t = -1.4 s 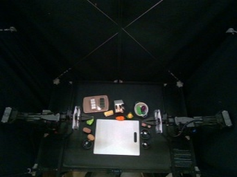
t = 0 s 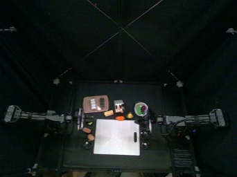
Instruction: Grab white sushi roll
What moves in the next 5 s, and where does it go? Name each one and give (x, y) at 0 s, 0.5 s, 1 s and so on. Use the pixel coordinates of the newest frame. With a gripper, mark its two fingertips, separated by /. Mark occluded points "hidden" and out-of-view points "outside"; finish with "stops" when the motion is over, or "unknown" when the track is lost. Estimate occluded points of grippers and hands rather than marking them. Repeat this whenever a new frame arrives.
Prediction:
robot's left gripper: (95, 120)/(95, 122) (95, 110)/(96, 114) (94, 101)/(96, 104) (93, 98)/(95, 100) (89, 97)/(92, 98) (86, 100)/(90, 101) (87, 104)/(92, 104) (89, 104)/(96, 105) (90, 103)/(98, 103) stops
robot's right gripper: (136, 122)/(136, 122) (135, 123)/(135, 123) (134, 123)/(135, 123) (135, 124)/(135, 124) (135, 124)/(135, 124) (134, 124)/(134, 124) (133, 125)/(133, 125) (134, 127)/(134, 127) stops

